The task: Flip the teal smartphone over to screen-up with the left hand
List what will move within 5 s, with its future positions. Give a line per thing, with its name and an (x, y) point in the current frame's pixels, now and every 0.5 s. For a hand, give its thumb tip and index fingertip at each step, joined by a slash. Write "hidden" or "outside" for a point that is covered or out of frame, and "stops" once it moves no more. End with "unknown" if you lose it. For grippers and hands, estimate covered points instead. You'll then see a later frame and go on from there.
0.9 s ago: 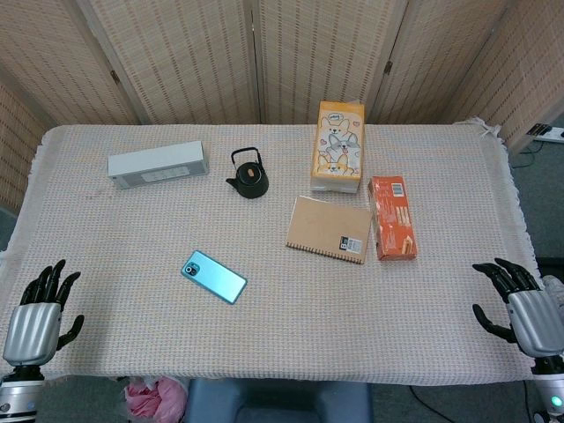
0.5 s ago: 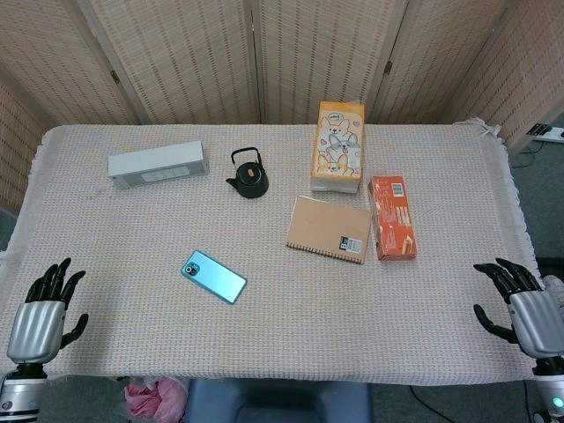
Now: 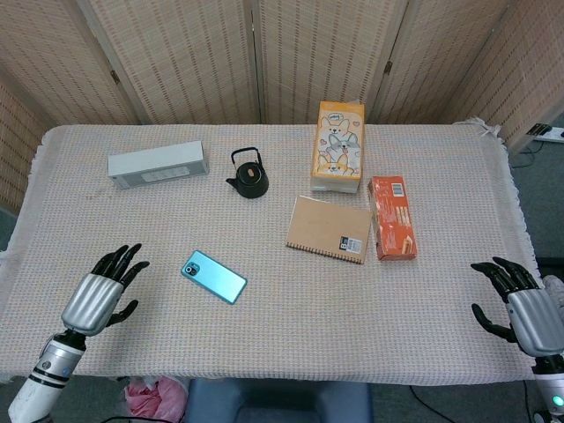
teal smartphone: (214, 277) (214, 277) (214, 277) (214, 277) (214, 277) (214, 277) (216, 275) (229, 278) (237, 278) (225, 269) (222, 265)
left hand: (137, 301)/(149, 263) (185, 306)/(214, 269) (209, 305)/(241, 272) (219, 303)/(248, 271) (223, 301)/(249, 271) (224, 300)/(249, 271) (227, 298)/(250, 269) (242, 300)/(261, 269) (248, 295)/(264, 262) (232, 280)/(245, 246) (225, 272)/(236, 238)
right hand: (473, 304)/(471, 265) (476, 305)/(473, 266) (476, 304)/(472, 265) (477, 304)/(474, 264) stops

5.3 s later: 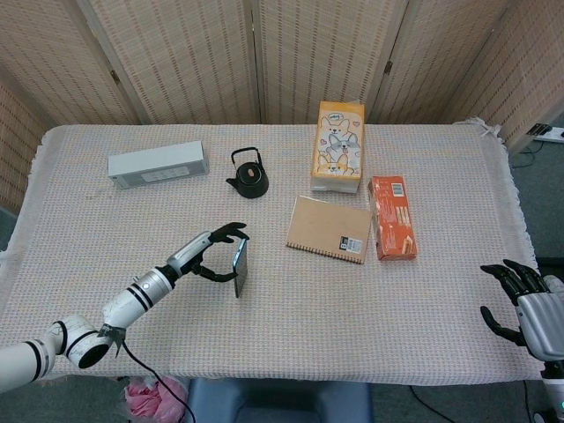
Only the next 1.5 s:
teal smartphone: (240, 268) (253, 272) (244, 272) (232, 278)
left hand: (237, 274)/(248, 239) (249, 278)/(260, 243) (233, 274)/(242, 239) (213, 268)/(211, 234)

